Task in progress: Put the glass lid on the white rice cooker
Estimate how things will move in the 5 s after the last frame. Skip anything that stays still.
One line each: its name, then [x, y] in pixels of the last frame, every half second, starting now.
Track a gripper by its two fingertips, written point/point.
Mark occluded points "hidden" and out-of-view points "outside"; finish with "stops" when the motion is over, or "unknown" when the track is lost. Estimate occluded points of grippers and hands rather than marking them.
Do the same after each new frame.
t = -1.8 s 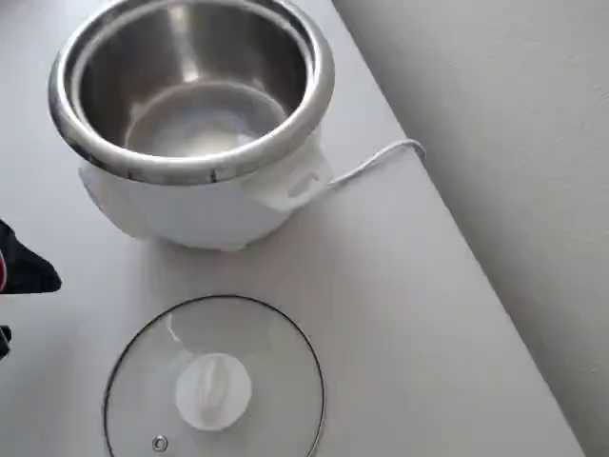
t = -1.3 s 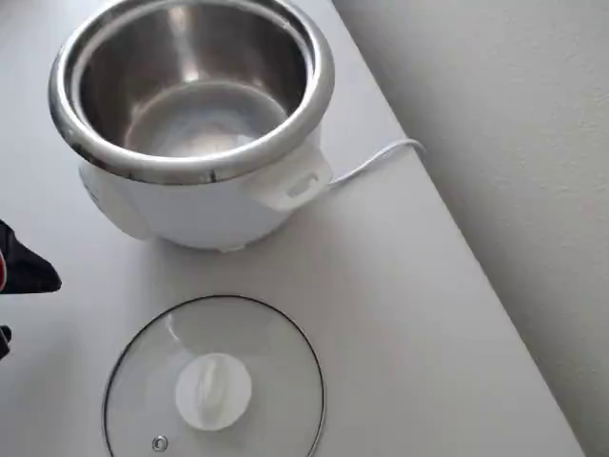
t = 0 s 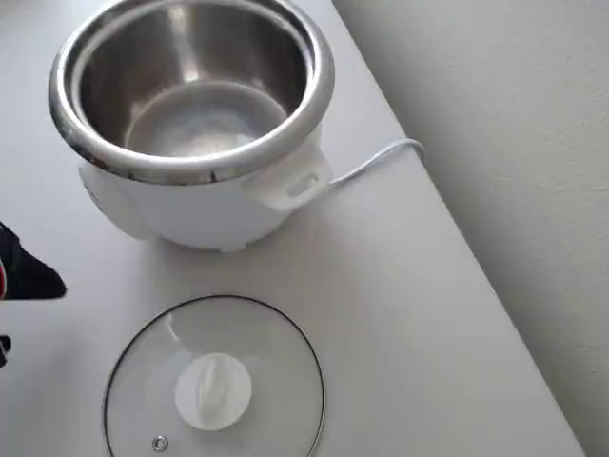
glass lid with white handle: [214, 400] [214, 400] [214, 400] [214, 400] [214, 400] [184, 373] [134, 328] [84, 283] [60, 95] [91, 22] [155, 50]
black robot gripper: [66, 289]/[63, 294] [102, 301]/[98, 309] [139, 312]/[134, 325] [180, 331]/[173, 345] [221, 349]/[213, 365] [203, 321]/[192, 337] [144, 263]/[131, 277] [85, 204]/[69, 218] [51, 64]/[38, 69] [86, 2]/[75, 9] [164, 6]/[152, 23]

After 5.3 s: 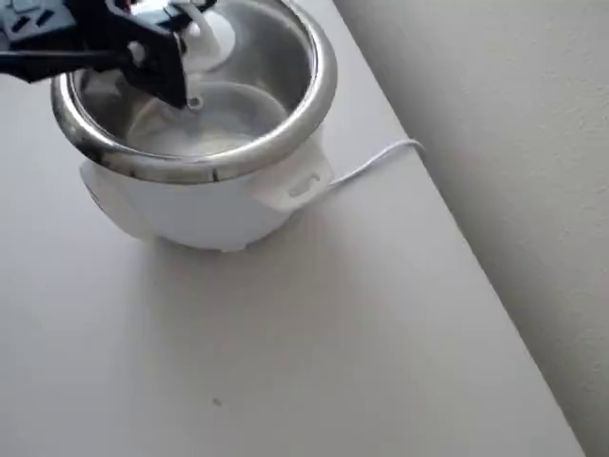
black robot gripper: [210, 8]/[198, 31] [149, 24]/[144, 45] [87, 40]/[90, 59] [41, 72]/[48, 89] [54, 173]/[57, 184] [68, 273]/[66, 279] stops

